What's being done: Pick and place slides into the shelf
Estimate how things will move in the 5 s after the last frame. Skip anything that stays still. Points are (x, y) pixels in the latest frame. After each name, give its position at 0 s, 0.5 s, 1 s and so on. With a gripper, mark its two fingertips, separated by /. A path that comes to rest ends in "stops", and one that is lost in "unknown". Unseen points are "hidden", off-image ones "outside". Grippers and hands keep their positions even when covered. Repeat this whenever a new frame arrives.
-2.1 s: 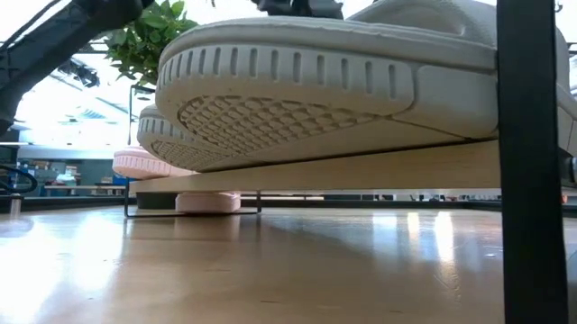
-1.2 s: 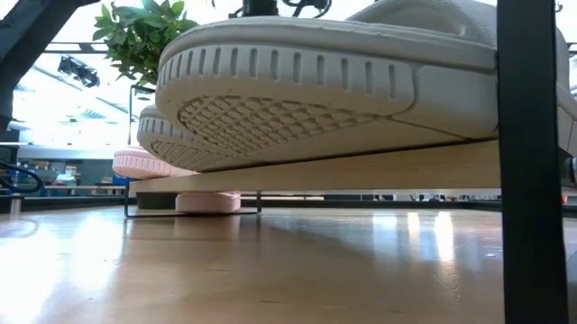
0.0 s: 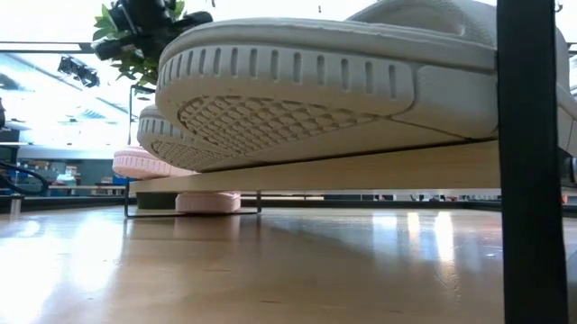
left gripper: (173, 103)/(198, 92) (135, 120)/(187, 104) (146, 144)/(193, 124) (146, 145)/(193, 126) (151, 148)/(197, 129) (157, 154)/(203, 134) (168, 164)/(209, 145) (177, 173)/(214, 156) (185, 178)/(218, 164) (189, 181)/(220, 169) (193, 183)/(220, 173)

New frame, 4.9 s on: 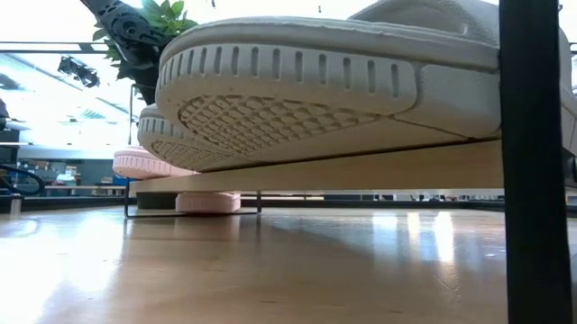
pink slide sandal: (208, 198) (208, 198) (208, 198) (208, 198) (207, 198) (208, 198) (210, 196) (211, 194) (207, 187) (200, 180) hidden
left gripper: (192, 183)/(221, 173) (196, 183)/(218, 176) (201, 182)/(213, 179) (203, 182)/(210, 180) (203, 182)/(209, 180) (204, 181)/(210, 179) (206, 179)/(212, 177) (206, 176)/(213, 174) (204, 168)/(210, 167) (201, 156)/(208, 155) (204, 146)/(211, 144)

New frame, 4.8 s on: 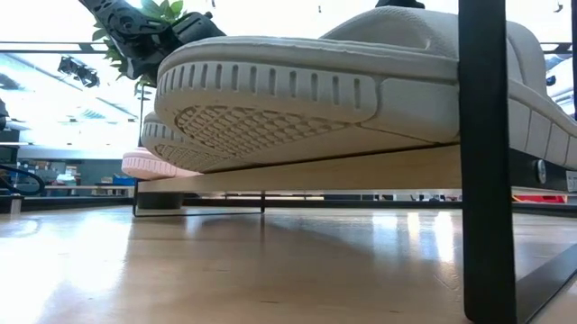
pink slide sandal: hidden hidden hidden hidden hidden hidden (282, 44) (290, 41) hidden hidden (202, 101)
left gripper: (203, 150)/(209, 148) (206, 139)/(213, 137) (219, 127)/(225, 125) (238, 108)/(245, 107) (262, 81)/(268, 79) (281, 45)/(287, 43) (292, 11)/(297, 8) (298, 9)/(303, 5) (284, 48)/(293, 39) (270, 48)/(279, 39) (247, 71)/(258, 62)

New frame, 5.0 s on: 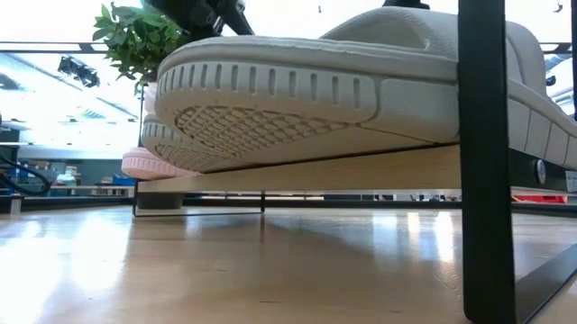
pink slide sandal: (202, 101) (193, 108) (186, 131) (186, 150) (187, 153) (186, 154) (183, 152) (182, 149) (180, 146) (183, 153) (184, 156)
left gripper: (247, 71)/(258, 62) (231, 93)/(242, 84) (217, 115)/(228, 109) (213, 126)/(224, 121) (213, 129)/(224, 124) (212, 130)/(223, 125) (209, 132)/(220, 126) (207, 133)/(218, 128) (206, 134)/(216, 129) (200, 136)/(228, 126) (202, 132)/(235, 123)

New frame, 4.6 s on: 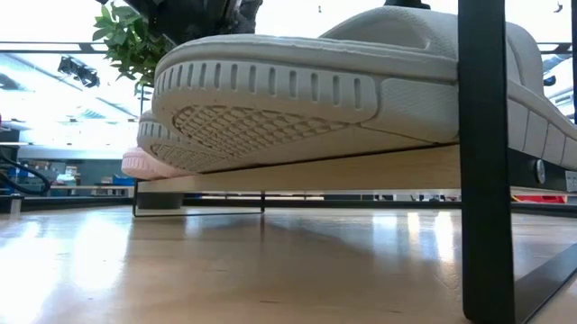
left gripper: (198, 136)/(230, 126) (203, 131)/(236, 122) (209, 126)/(243, 118) (214, 121)/(250, 113) (245, 47)/(271, 48) (252, 5)/(280, 7) (224, 10)/(271, 5) (197, 15)/(262, 3) (191, 16)/(261, 3) stops
right gripper: outside outside outside outside outside (357, 108)/(366, 108) (344, 126)/(353, 126) (332, 145)/(339, 145) (322, 153)/(329, 153) (314, 159)/(321, 159) (308, 161)/(316, 161)

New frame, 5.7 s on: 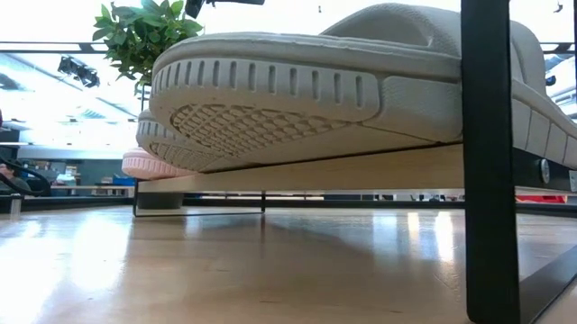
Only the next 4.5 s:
left gripper: (191, 16)/(261, 3) (191, 16)/(261, 3) (191, 16)/(261, 3) (191, 16)/(261, 3) (191, 16)/(261, 3) (191, 16)/(261, 3) (192, 17)/(261, 4) (192, 17)/(261, 6) (196, 20)/(261, 6) (192, 32)/(245, 13)
right gripper: (305, 162)/(312, 162) (300, 163)/(307, 163) (303, 164)/(310, 164) (309, 165)/(316, 165) (307, 167)/(314, 167) (314, 160)/(322, 160) (334, 143)/(341, 143) (353, 125)/(361, 125) (371, 106)/(378, 106) (378, 96)/(385, 96)

